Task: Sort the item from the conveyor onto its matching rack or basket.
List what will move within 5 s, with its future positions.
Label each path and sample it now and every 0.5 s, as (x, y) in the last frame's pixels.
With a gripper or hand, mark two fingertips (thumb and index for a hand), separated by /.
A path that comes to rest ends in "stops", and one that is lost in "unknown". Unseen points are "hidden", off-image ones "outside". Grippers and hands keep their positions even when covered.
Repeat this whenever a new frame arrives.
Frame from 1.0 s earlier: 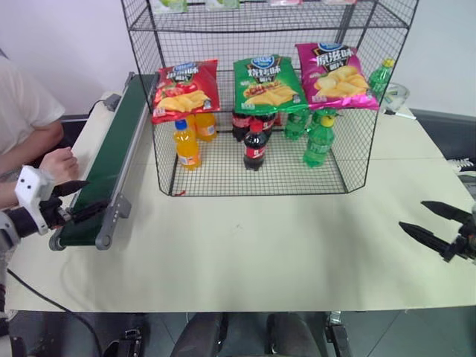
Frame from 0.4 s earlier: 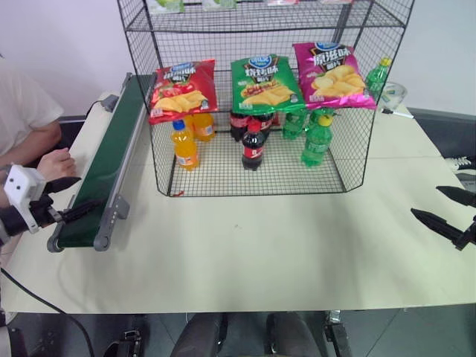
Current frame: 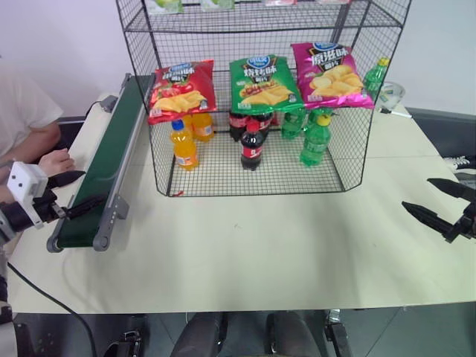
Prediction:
red chip bag: (183, 91) (183, 91) (183, 91) (77, 51) (115, 62) (139, 89) (128, 106) (119, 126) (110, 148) (98, 176) (84, 205)
left gripper: (86, 173)/(108, 196) (85, 177)/(109, 199) (86, 180)/(111, 200) (98, 180)/(123, 198) (67, 209)/(93, 205) (64, 223)/(70, 225) (70, 216)/(75, 222) (44, 229)/(82, 236) (44, 236)/(81, 256) (51, 239)/(82, 261) (52, 237)/(77, 257)
right gripper: (427, 179)/(402, 202) (413, 176)/(388, 199) (407, 173)/(383, 197) (365, 177)/(345, 200) (303, 170)/(289, 198) (299, 170)/(286, 199) (300, 173)/(286, 202) (298, 176)/(285, 204) (285, 190)/(276, 221) (272, 206)/(267, 241) (273, 201)/(267, 236)
human hand: (67, 150)/(72, 159) (41, 109)/(54, 126) (167, 88)/(178, 120) (58, 54)/(68, 68) (106, 70)/(114, 76) (135, 97)/(151, 110) (62, 101)/(68, 110) (56, 133)/(61, 141) (55, 150)/(62, 155) (58, 154)/(64, 158) (57, 154)/(63, 158)

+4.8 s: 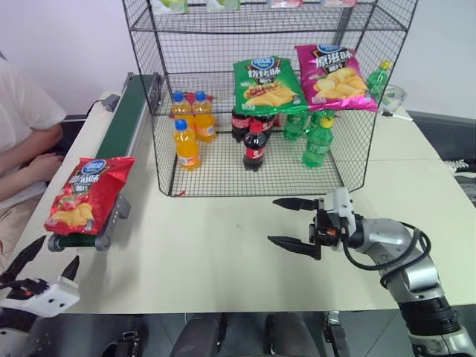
red chip bag: (88, 196) (79, 218) (79, 229) (100, 208) (132, 150) (164, 102) (180, 78) (184, 64) (184, 71) (186, 79) (186, 85)
left gripper: (46, 235)/(78, 255) (61, 241)/(75, 259) (72, 238)/(75, 256) (90, 210)/(93, 232) (118, 148)/(119, 172) (151, 99)/(153, 119) (170, 75)/(173, 91) (176, 63)/(180, 78) (174, 68)/(180, 84) (161, 63)/(186, 90) (143, 80)/(182, 106)
right gripper: (272, 202)/(267, 237) (274, 200)/(268, 235) (278, 196)/(272, 230) (295, 183)/(287, 215) (310, 167)/(297, 196) (319, 145)/(297, 172) (319, 138)/(293, 163) (316, 140)/(291, 165) (316, 142)/(291, 167) (314, 143)/(289, 168) (318, 145)/(293, 171)

